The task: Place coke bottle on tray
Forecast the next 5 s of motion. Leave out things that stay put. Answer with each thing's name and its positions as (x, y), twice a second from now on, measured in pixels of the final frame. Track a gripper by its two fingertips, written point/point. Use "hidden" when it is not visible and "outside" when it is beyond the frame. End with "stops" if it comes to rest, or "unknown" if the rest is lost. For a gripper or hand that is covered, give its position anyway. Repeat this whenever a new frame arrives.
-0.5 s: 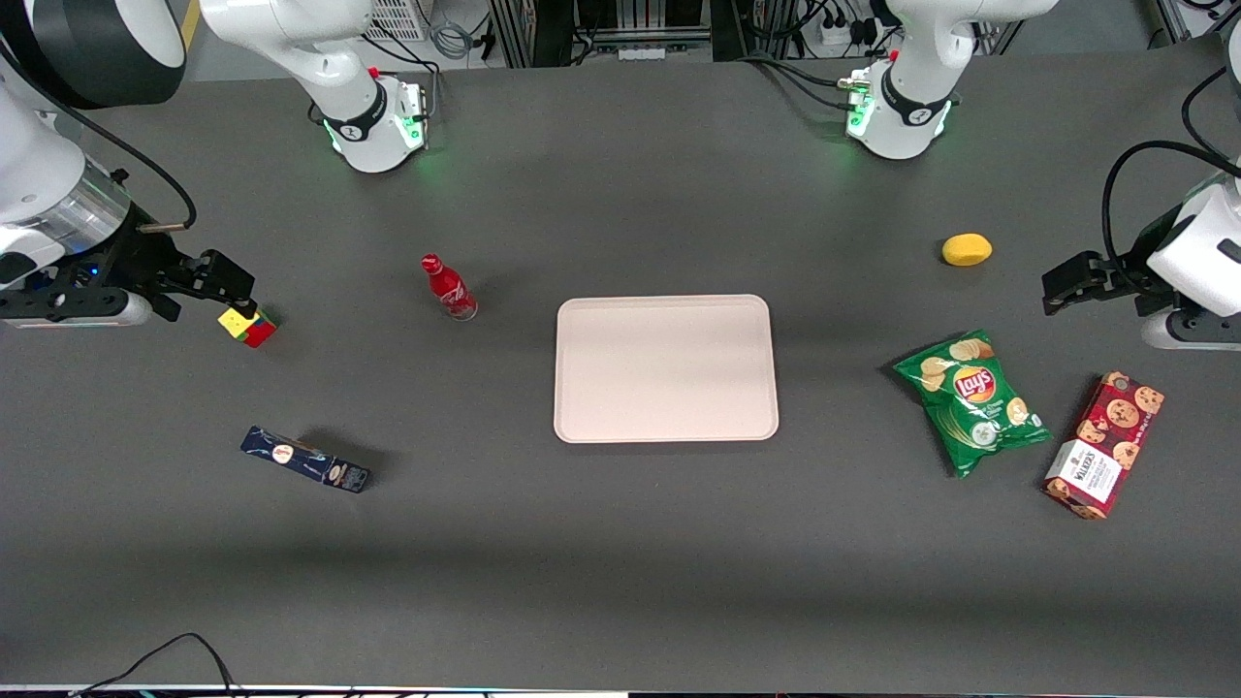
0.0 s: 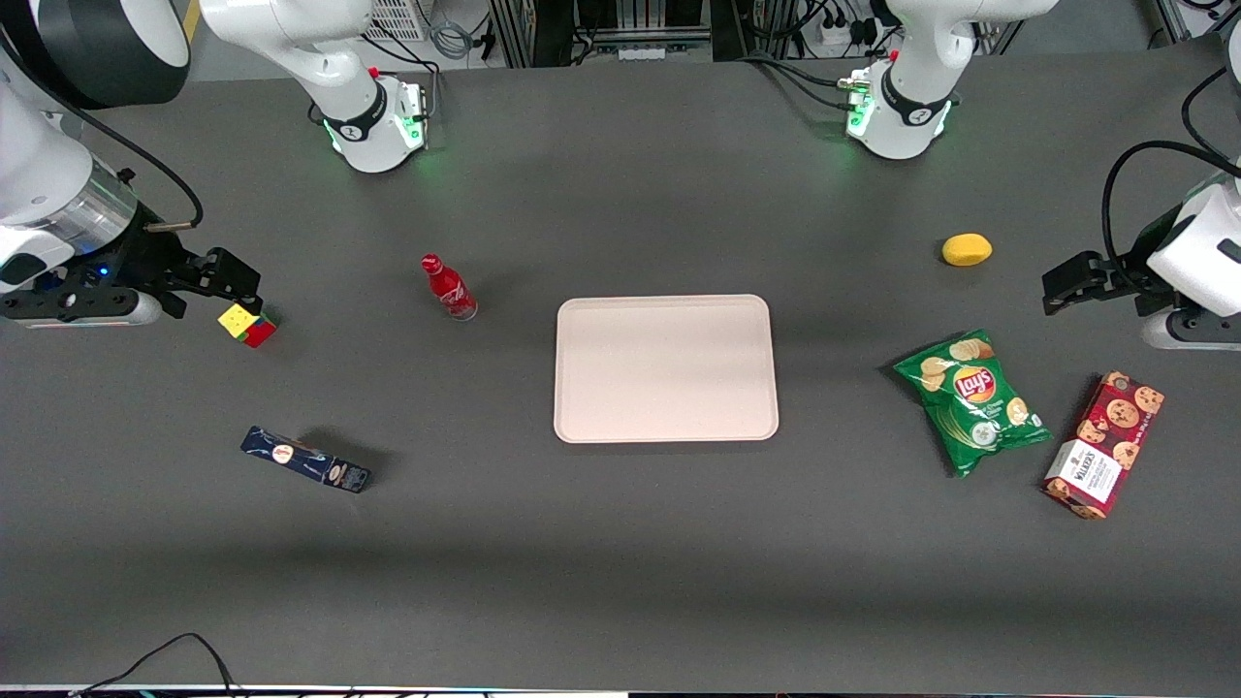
gripper: (188, 312)/(257, 309) (284, 291)/(348, 283) (359, 269)/(420, 262) (393, 266)/(449, 259) (402, 269)/(455, 262) (406, 267)/(458, 259) (414, 268)/(452, 262) (425, 268)/(443, 265) (425, 266)/(443, 264) (418, 251)/(439, 248) (419, 258)/(442, 255)

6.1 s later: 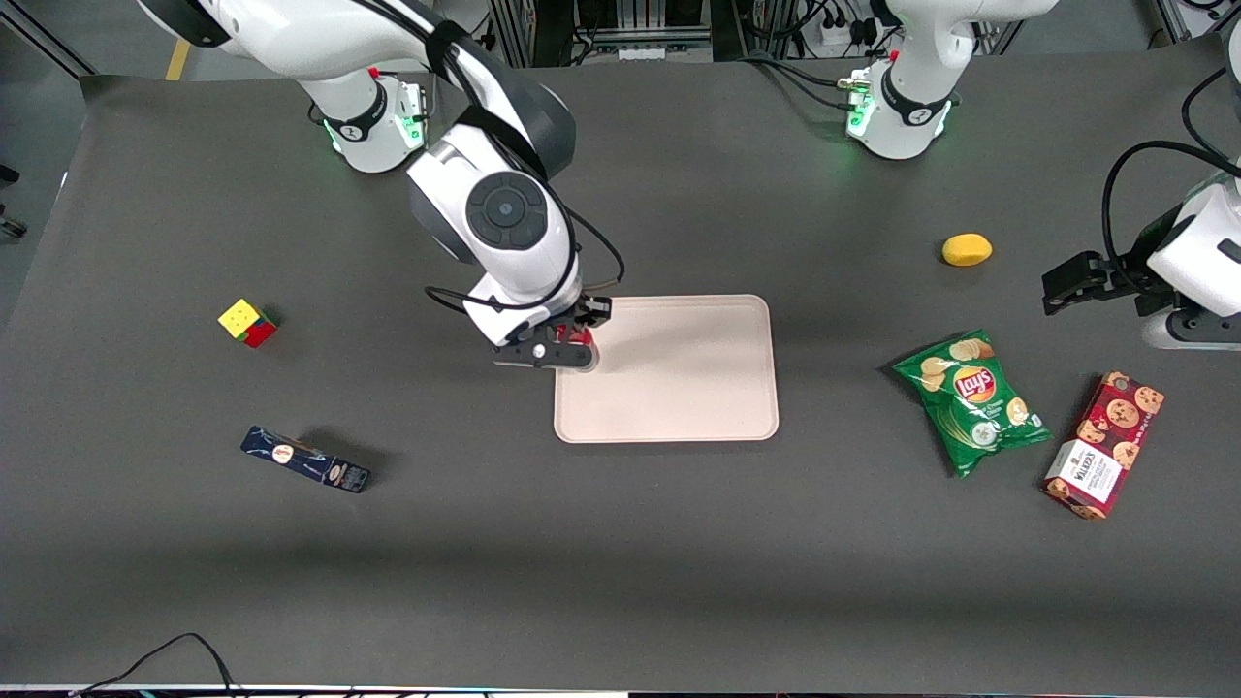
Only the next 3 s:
gripper: (559, 325)/(580, 326) (566, 344)/(586, 346) (569, 348)/(591, 350) (543, 355)/(597, 361) (402, 362)/(469, 363) (238, 318)/(304, 320) (151, 274)/(218, 273)

